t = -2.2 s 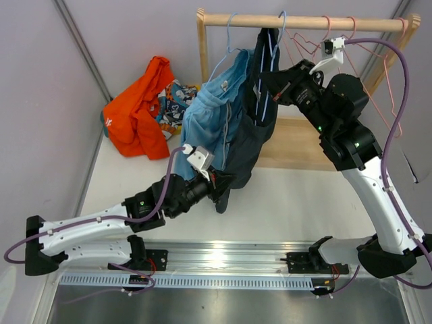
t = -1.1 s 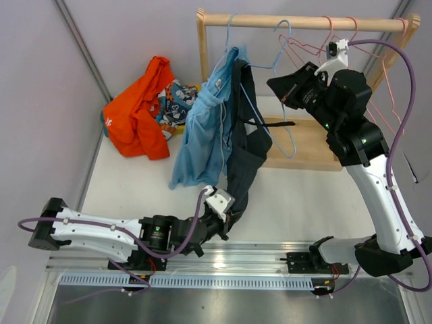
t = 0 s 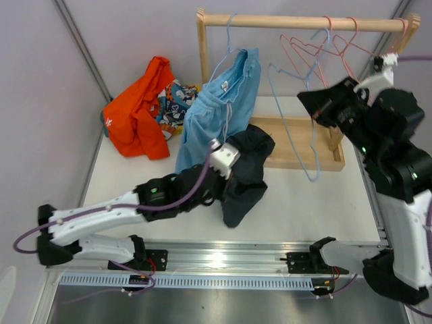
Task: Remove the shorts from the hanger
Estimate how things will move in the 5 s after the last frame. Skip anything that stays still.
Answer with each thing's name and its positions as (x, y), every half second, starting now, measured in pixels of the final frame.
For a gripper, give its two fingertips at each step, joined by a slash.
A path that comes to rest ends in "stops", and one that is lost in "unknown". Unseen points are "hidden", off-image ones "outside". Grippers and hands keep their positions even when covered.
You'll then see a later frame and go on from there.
dark navy shorts: (244, 171) (203, 185) (159, 171) (116, 107) (157, 84) (161, 99) stops
light blue drawstring shorts: (217, 115) (217, 111) (218, 120) (216, 123) (216, 123) (216, 123) (216, 123) (216, 123) (216, 123) (218, 118) (228, 122)
blue wire hanger: (301, 107) (284, 75) (290, 79) (285, 63) (283, 72) (286, 71) stops
blue wire hanger: (225, 71) (225, 71) (225, 71) (225, 71) (225, 71) (225, 71) (225, 71) (225, 71) (224, 69) (224, 58) (235, 65)
robot's left gripper: (234, 176)/(234, 176) (173, 186)/(173, 186) (125, 130)/(125, 130) (99, 28)/(99, 28) (130, 24)/(131, 24) (137, 100)/(158, 92) (123, 123)/(147, 117) (126, 158)/(150, 154) (131, 160)/(154, 156) (162, 150)/(184, 155) (212, 149)/(232, 161)
robot's right gripper: (301, 93)/(301, 93) (284, 65)/(284, 65) (282, 79)/(293, 85) (273, 121)/(292, 130) (266, 152)/(283, 158) (251, 125)/(268, 124) (202, 94)/(223, 92) (193, 70)/(218, 70) (203, 73)/(206, 73) (207, 70)/(208, 70) (219, 81)/(219, 81)

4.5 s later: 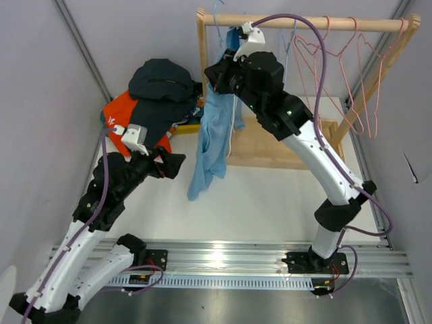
light blue drawstring shorts: (218, 118) (227, 122) (236, 126) (240, 141) (235, 156) (226, 151) (202, 169) (193, 164) (172, 142) (139, 108) (127, 79)
blue wire hanger: (223, 57) (234, 65) (246, 72) (250, 91) (249, 124) (248, 129) (226, 130) (255, 88) (270, 70) (269, 79) (261, 73)
robot's left gripper: (162, 150)/(184, 155) (212, 149)/(232, 161) (237, 154)/(237, 154) (229, 209)/(229, 209) (228, 170)/(229, 170) (216, 134)/(217, 134) (180, 146)/(181, 147) (184, 142)/(185, 142) (137, 130)/(138, 130) (91, 28)/(91, 27) (134, 19)/(134, 19)
robot's right gripper: (207, 70)/(208, 70) (219, 81)/(219, 81) (230, 81)/(231, 81) (234, 89)/(235, 89) (237, 118)/(237, 118) (236, 129)/(236, 129) (216, 115)/(216, 116) (248, 87)/(248, 87) (243, 63)/(243, 63) (251, 80)/(251, 80) (246, 115)/(253, 130)

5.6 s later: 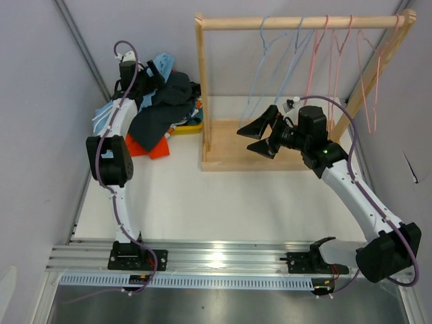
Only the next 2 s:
blue wire hanger: (263, 70) (254, 73) (262, 74) (256, 71) (261, 69)
robot's left gripper: (145, 88)/(163, 79) (111, 61)/(137, 52) (122, 152)/(147, 152) (130, 165)/(153, 165) (133, 165)/(156, 164)
robot's right gripper: (238, 132)/(248, 147) (239, 159)/(250, 169) (274, 178)/(288, 174) (298, 179)/(317, 178) (299, 178)/(319, 178)

